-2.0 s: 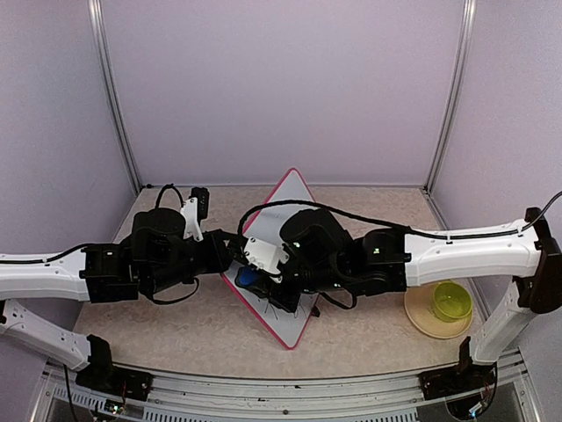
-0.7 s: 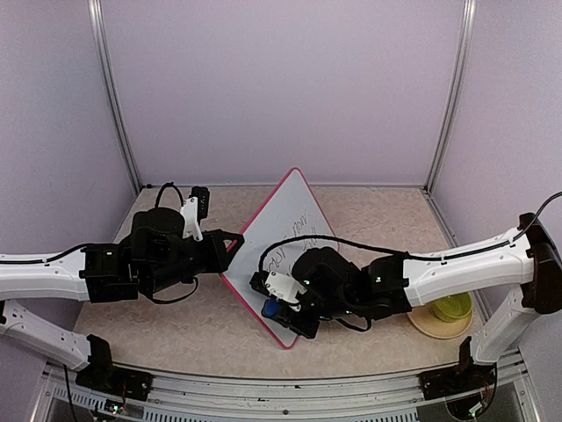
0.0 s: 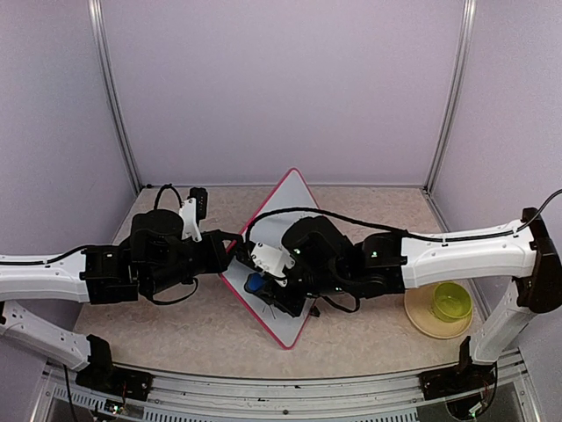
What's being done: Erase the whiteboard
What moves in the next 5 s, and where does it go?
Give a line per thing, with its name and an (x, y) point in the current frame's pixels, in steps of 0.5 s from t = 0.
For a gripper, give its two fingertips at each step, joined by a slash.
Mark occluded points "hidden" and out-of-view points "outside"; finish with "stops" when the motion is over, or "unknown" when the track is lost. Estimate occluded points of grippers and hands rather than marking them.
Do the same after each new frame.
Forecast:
blue eraser: (257, 287) (265, 294) (270, 298) (272, 294) (273, 286) (281, 296) (277, 288) (269, 268) (274, 275) (277, 278) (270, 259)
robot's right gripper: (258, 292)/(263, 283) (265, 301)/(270, 292) (271, 305)/(276, 297) (264, 284)/(269, 275) (273, 293)/(278, 285) (282, 307)/(286, 299) (273, 289)/(278, 281) (267, 274)/(272, 266) (283, 293)/(287, 286) (273, 278)/(278, 270) (268, 261)/(273, 254)

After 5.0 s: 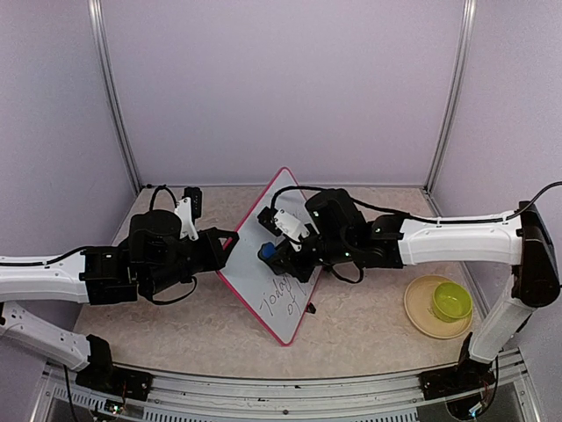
blue eraser: (270, 257) (285, 270) (286, 267) (288, 265) (288, 262) (289, 259) (290, 256) (281, 234) (282, 232) (286, 230) (293, 237)
robot's right gripper: (269, 262)/(274, 255) (283, 277)/(287, 270) (264, 243)/(269, 236) (279, 261)/(284, 254) (285, 267)/(289, 261) (273, 238)/(279, 232) (287, 261)/(292, 255) (278, 239)/(283, 233) (286, 248)/(291, 242) (286, 241)/(291, 236) (286, 238)/(291, 233)

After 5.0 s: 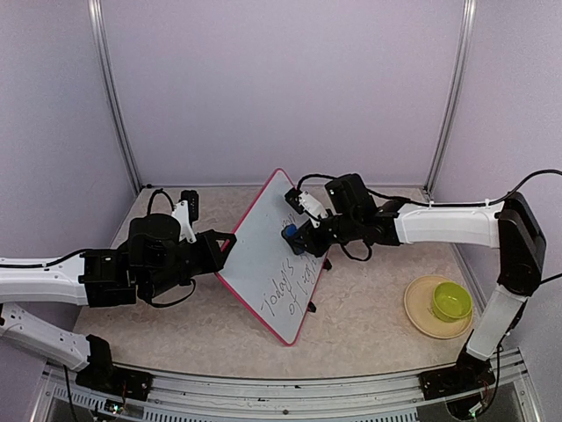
blue eraser: (293, 238) (293, 235) (290, 226) (293, 231) (293, 226) (298, 231) (299, 233) (300, 231) (302, 234) (303, 232) (297, 222)
robot's right gripper: (289, 243)/(294, 238) (291, 239)/(296, 235) (287, 234)/(293, 230) (289, 234)/(295, 229) (291, 235)/(296, 231) (295, 235)/(301, 231) (291, 227)/(296, 223) (301, 242)/(306, 238) (293, 224)/(298, 219) (301, 238)/(306, 234) (293, 222)/(298, 218)

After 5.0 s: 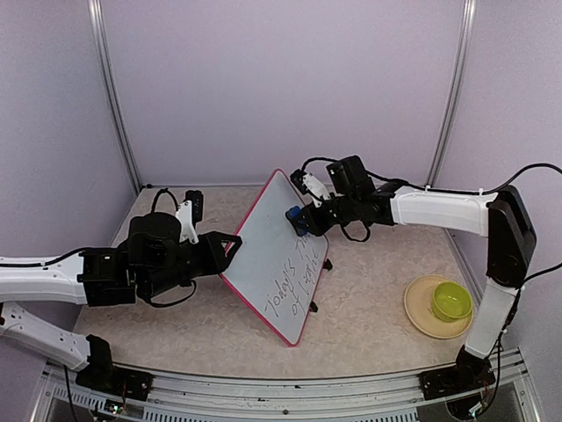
blue eraser: (297, 221) (304, 236) (305, 234) (307, 232) (304, 225) (300, 219) (308, 226) (299, 212) (301, 219) (305, 226) (305, 218)
robot's left gripper: (235, 242)/(240, 240) (235, 219)/(253, 214) (237, 206)/(261, 199) (246, 214)/(263, 210) (258, 212)/(259, 211) stops
robot's right gripper: (293, 224)/(299, 220) (301, 239)/(306, 235) (302, 239)/(308, 235) (304, 234)/(309, 230) (298, 213)/(304, 209) (300, 223)/(305, 219) (304, 229)/(309, 226) (293, 210)/(298, 207) (298, 223)/(302, 220) (302, 234)/(306, 232) (299, 212)/(304, 209)

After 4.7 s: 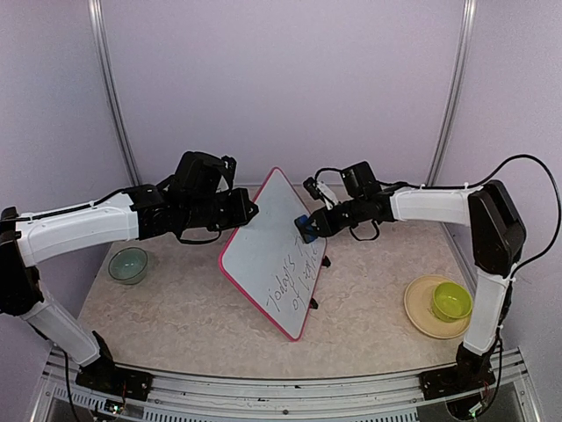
blue eraser: (306, 229) (304, 207) (307, 206) (300, 213) (292, 222) (283, 231) (268, 250) (261, 274) (259, 294) (269, 302) (278, 313)
robot's right gripper: (301, 230)/(306, 227) (300, 208)/(305, 205) (303, 208)/(308, 204) (294, 210)/(300, 205) (288, 222)/(293, 217) (280, 234)/(285, 228) (262, 258)/(267, 249) (247, 291)/(251, 281) (257, 300)/(261, 291) (267, 309)/(270, 300) (285, 327)/(287, 319)

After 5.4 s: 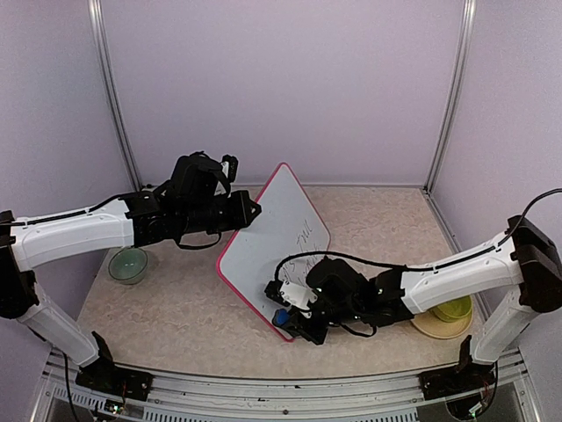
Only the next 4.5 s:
blue eraser: (284, 321) (276, 308) (270, 299) (278, 309) (274, 299) (266, 279) (284, 297) (286, 304) (283, 298) (283, 299)
robot's right gripper: (283, 325)/(287, 317) (278, 314)/(282, 306) (262, 298)/(266, 290) (270, 311)/(274, 303) (279, 320)/(283, 312) (265, 278)/(269, 270) (286, 309)/(289, 302) (280, 305)/(284, 297) (271, 292)/(274, 284) (286, 311)/(289, 303)

